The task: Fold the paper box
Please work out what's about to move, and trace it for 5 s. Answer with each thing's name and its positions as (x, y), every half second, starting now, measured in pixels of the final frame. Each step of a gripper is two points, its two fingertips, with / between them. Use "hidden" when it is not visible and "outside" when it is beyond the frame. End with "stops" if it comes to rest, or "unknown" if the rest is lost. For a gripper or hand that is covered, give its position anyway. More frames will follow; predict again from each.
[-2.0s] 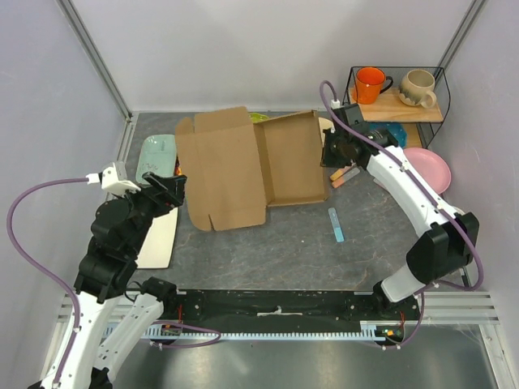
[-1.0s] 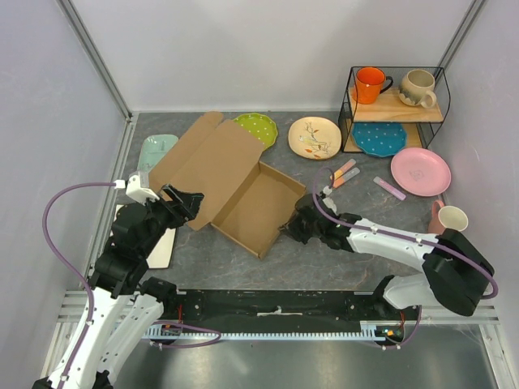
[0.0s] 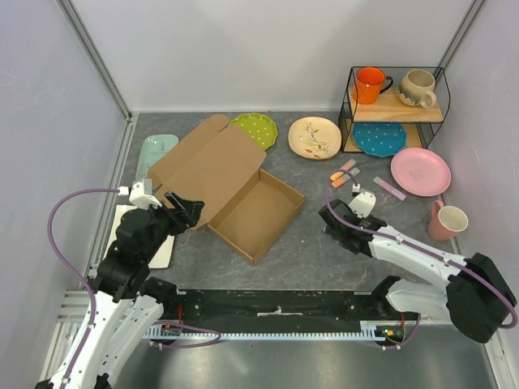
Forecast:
brown cardboard box: (227, 187) (227, 187) (227, 187) (227, 187) (227, 187) (227, 187) (227, 187) (253, 175) (270, 183) (275, 183) (276, 183)
light blue highlighter: hidden hidden (329, 198) hidden (249, 208) (244, 210) (243, 210) (252, 194) (267, 202) stops
robot's left gripper: (185, 208)/(202, 202) (185, 208)/(202, 202) (186, 210)/(203, 204) (187, 212)/(204, 206) (188, 213)/(205, 206) (188, 213)/(205, 206) (187, 211)/(204, 204) (186, 207)/(202, 200) (191, 207)/(208, 199) (194, 183)/(215, 176) (201, 167)/(221, 160)
robot's right gripper: (332, 225)/(351, 234) (337, 230)/(345, 233) (324, 210)/(330, 211) (275, 209)/(281, 209) (267, 192)/(284, 190) (274, 171)/(291, 166) (272, 181)/(283, 176) (298, 193)/(299, 193) (315, 207)/(316, 207) (316, 216)/(317, 216) (311, 215)/(324, 214)

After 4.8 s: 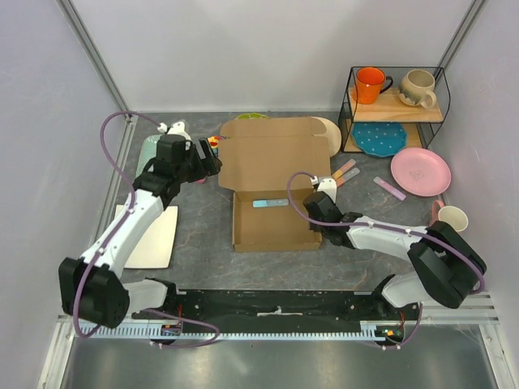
brown cardboard box: (276, 183) (276, 183) (276, 183) (274, 185) (272, 186) (271, 186) (271, 186) (270, 189) (271, 193) (270, 197) (267, 199)
light blue highlighter: (270, 203) (270, 203) (270, 203) (268, 206) (266, 210) (266, 209) (267, 209) (268, 209) (267, 210) (265, 213) (263, 216)
robot's left gripper: (197, 170)/(219, 163) (209, 167)/(227, 160) (220, 167)/(231, 163) (230, 161)/(230, 161) (226, 165)/(226, 165) (225, 163)/(225, 163) (229, 167)/(229, 167) (231, 170)/(231, 170) (231, 172)/(231, 172) (231, 177)/(237, 177) (215, 176)/(229, 178)
robot's right gripper: (314, 218)/(322, 217) (310, 213)/(326, 212) (310, 194)/(328, 193) (328, 163)/(350, 169) (321, 157)/(343, 161) (314, 161)/(329, 162) (312, 161)/(314, 161) (314, 167)/(314, 167) (313, 172)/(313, 172) (312, 175)/(312, 175) (309, 177)/(309, 177)

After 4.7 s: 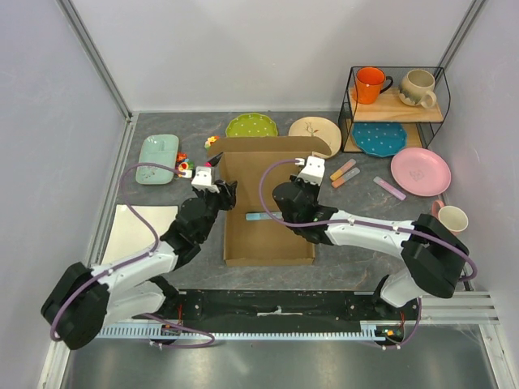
brown cardboard box: (269, 199) (266, 199) (264, 199) (265, 200) (268, 201) (269, 201) (267, 201) (263, 193) (267, 193) (274, 202) (278, 213)
light blue highlighter: (264, 216) (262, 216) (262, 216) (262, 216) (264, 216) (265, 216) (263, 215) (260, 204) (265, 203) (272, 212) (276, 213)
robot's left gripper: (223, 179)/(235, 180) (207, 176)/(223, 177) (195, 173)/(212, 171) (220, 174)/(225, 175) (228, 175)/(228, 175) (230, 179)/(230, 179) (228, 176)/(228, 176) (226, 165)/(226, 165) (229, 164)/(229, 164) (235, 178)/(235, 178) (237, 194)/(237, 194)
robot's right gripper: (309, 176)/(309, 176) (309, 178)/(309, 178) (308, 178)/(308, 178) (308, 179)/(308, 179) (311, 180)/(311, 180) (313, 182)/(313, 182) (310, 180)/(310, 180) (309, 176)/(309, 176) (311, 164)/(311, 164) (316, 177)/(316, 177) (318, 195)/(318, 195)

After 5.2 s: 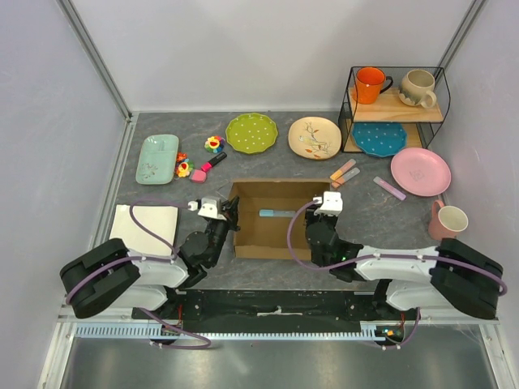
brown cardboard box: (280, 219) (280, 227) (279, 230) (277, 233) (274, 233) (278, 236) (282, 237) (282, 234) (281, 231) (279, 227) (276, 223)
robot's left gripper: (238, 195)/(238, 195) (239, 197)/(239, 197) (239, 201)/(239, 201) (225, 202)/(233, 204) (208, 215)/(217, 217) (219, 213)/(237, 215) (231, 234)/(247, 236) (237, 238)/(250, 238) (233, 225)/(240, 223) (226, 221)/(238, 216) (225, 206)/(238, 200)
robot's right gripper: (312, 201)/(324, 202) (318, 207)/(344, 208) (330, 191)/(356, 187) (285, 200)/(314, 190) (277, 216)/(305, 205) (291, 237)/(316, 229) (303, 247)/(328, 246) (305, 247)/(328, 249) (301, 228)/(317, 232) (296, 221)/(317, 225) (311, 202)/(330, 208)

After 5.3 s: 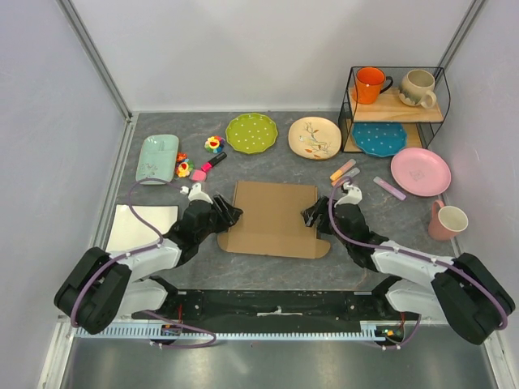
brown cardboard box: (274, 220) (274, 216) (274, 217) (274, 221) (274, 221) (274, 221) (274, 220) (274, 220) (277, 214) (279, 209) (278, 215)
robot's left gripper: (230, 215)/(241, 210) (234, 213)/(234, 212) (234, 211)/(234, 210) (225, 213)/(233, 209) (213, 211)/(214, 211) (219, 218)/(219, 218) (227, 220)/(227, 220) (229, 225)/(229, 225) (231, 219)/(231, 219) (231, 194)/(231, 194) (231, 216)/(231, 216)
robot's right gripper: (303, 212)/(321, 216) (305, 207)/(314, 209) (307, 211)/(315, 213) (310, 207)/(329, 212) (329, 226)/(330, 226) (320, 231)/(320, 231) (318, 231)/(318, 231) (318, 229)/(318, 229) (323, 216)/(323, 216) (326, 206)/(326, 206) (324, 215)/(324, 215)

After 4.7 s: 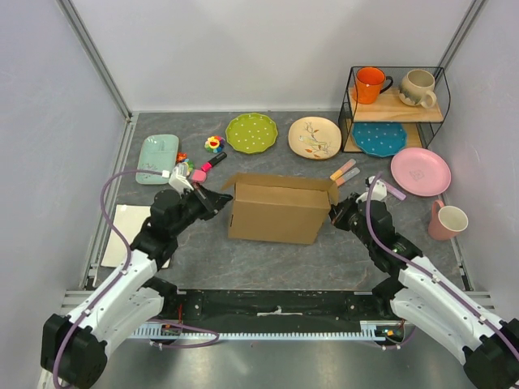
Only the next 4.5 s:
brown cardboard box: (280, 208) (277, 221) stops
robot's left gripper: (232, 197)/(232, 197) (229, 221)/(229, 221) (206, 216)/(210, 213) (186, 206)/(195, 201) (181, 200)/(192, 194) (186, 196)/(200, 194) (204, 201)/(219, 203) (210, 196)/(221, 201) (214, 203)/(223, 208) (223, 204)/(223, 204)
robot's right gripper: (326, 207)/(326, 207) (323, 221)/(323, 221) (342, 207)/(353, 210) (335, 198)/(355, 195) (329, 208)/(345, 202) (330, 207)/(335, 206) (329, 208)/(334, 206) (329, 208)/(333, 207) (328, 209)/(333, 207) (329, 209)/(329, 208)

